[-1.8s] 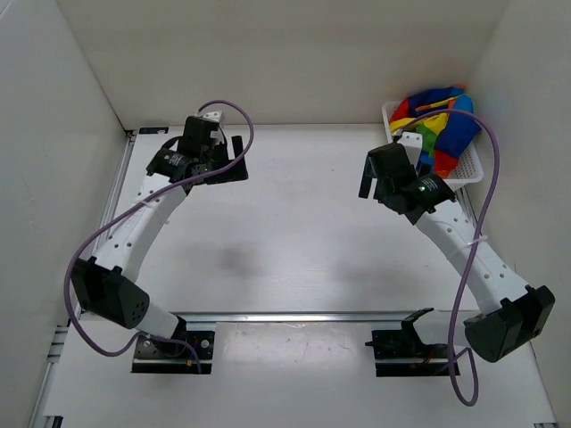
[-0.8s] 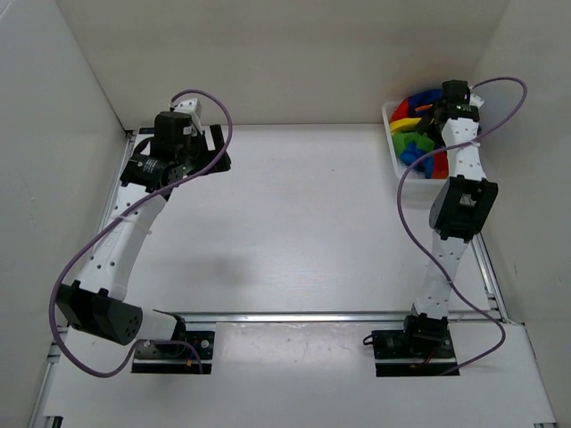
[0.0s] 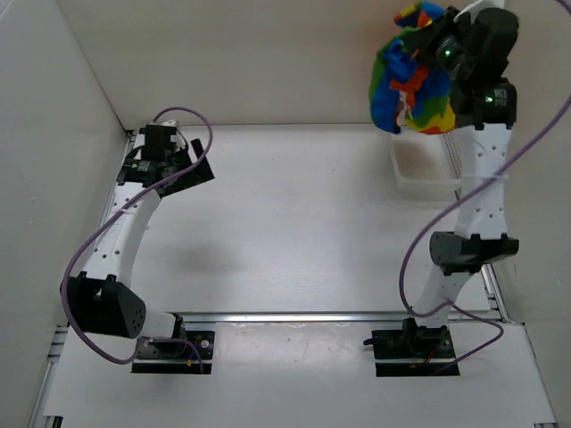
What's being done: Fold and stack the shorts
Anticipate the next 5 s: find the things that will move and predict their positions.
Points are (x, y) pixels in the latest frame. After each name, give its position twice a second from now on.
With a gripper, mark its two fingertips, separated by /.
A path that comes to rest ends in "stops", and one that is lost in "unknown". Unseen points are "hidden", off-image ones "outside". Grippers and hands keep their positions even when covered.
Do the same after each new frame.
rainbow striped shorts: (418, 76) (334, 140) (277, 185) (277, 185) (273, 162) (279, 186) (287, 226) (288, 227) (283, 214) (280, 179) (292, 199)
robot's left gripper: (183, 186)/(211, 175) (141, 178)/(167, 160) (185, 208)/(208, 197) (201, 211)/(222, 200) (221, 175)/(221, 175) (222, 186)/(247, 176) (199, 238)/(223, 224) (201, 258)/(206, 254) (206, 242)/(206, 242) (197, 146)/(197, 146) (196, 243)/(200, 240)
robot's right gripper: (408, 36)/(408, 36) (339, 73)/(348, 76) (340, 188)/(363, 199) (275, 233)/(300, 229) (297, 193)/(297, 193) (345, 184)/(368, 183) (366, 219)/(389, 229) (352, 269)/(371, 286) (339, 266)/(339, 266) (362, 124)/(362, 124) (362, 237)/(368, 241)

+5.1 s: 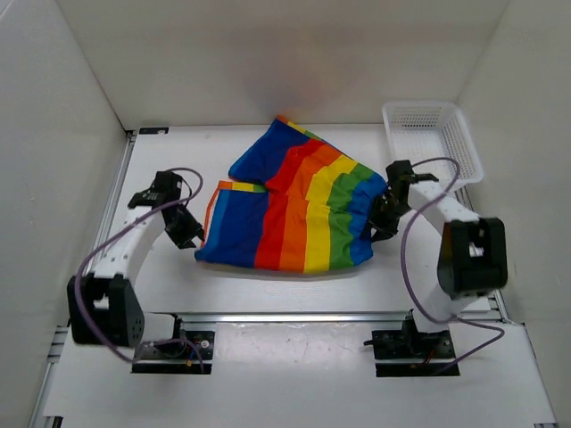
rainbow striped shorts: (294, 209) (294, 210) (296, 210) (293, 194) (282, 169) (259, 198) (259, 232) (264, 212) (277, 215) (289, 233) (294, 241)
robot's left gripper: (195, 244)/(202, 238) (185, 247)/(207, 230) (197, 270)/(215, 254) (210, 246)/(210, 246) (180, 148)/(180, 148) (99, 138)/(99, 138) (166, 129)/(166, 129) (188, 131)/(188, 131) (199, 167)/(199, 167) (217, 271)/(228, 263) (213, 253)/(231, 242)
robot's right gripper: (361, 235)/(370, 239) (361, 234)/(384, 248) (352, 253)/(367, 268) (357, 230)/(357, 230) (365, 169)/(365, 169) (383, 172)/(383, 172) (350, 185)/(350, 185) (332, 165)/(332, 165) (345, 175)/(345, 175) (371, 230)/(381, 235) (374, 223)/(389, 229)

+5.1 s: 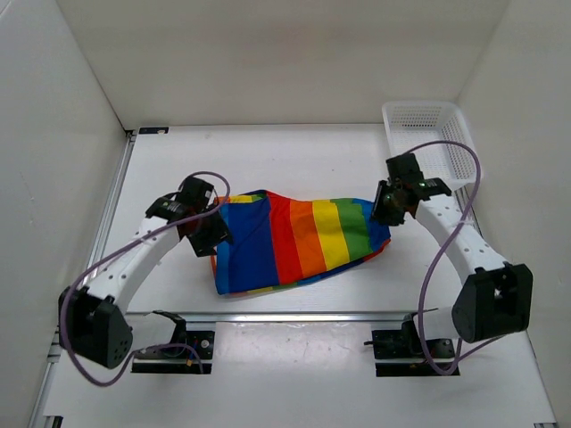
rainbow striped shorts: (294, 241) (296, 241) (264, 240) (262, 240) (261, 240) (260, 240) (289, 223) (291, 216) (277, 219) (268, 222) (260, 223)
robot's left gripper: (217, 251)/(232, 242) (231, 244)/(239, 240) (207, 238)/(216, 233) (190, 227)/(201, 219) (190, 229)/(202, 222) (192, 235)/(202, 228) (209, 231)/(209, 231) (227, 230)/(227, 230) stops
robot's right gripper: (371, 220)/(378, 222) (360, 232)/(364, 233) (324, 237)/(337, 238) (344, 204)/(372, 213) (340, 237)/(360, 250) (345, 241)/(345, 241) (372, 206)/(375, 207) (370, 193)/(372, 193) (306, 190)/(309, 189) (261, 200)/(263, 199) (244, 198)/(246, 197)

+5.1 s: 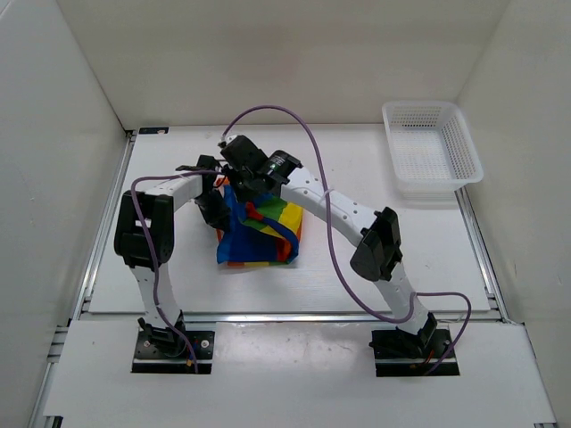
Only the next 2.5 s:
robot's left gripper: (227, 230)/(227, 229) (204, 209)/(215, 201) (188, 185)/(199, 176) (242, 197)/(242, 197) (229, 202)/(229, 202) (222, 179)/(223, 178)
robot's right gripper: (237, 198)/(240, 197) (227, 203)/(236, 198) (239, 210)/(259, 200) (280, 221)/(280, 221) (280, 235)/(280, 235) (270, 175)/(271, 175)

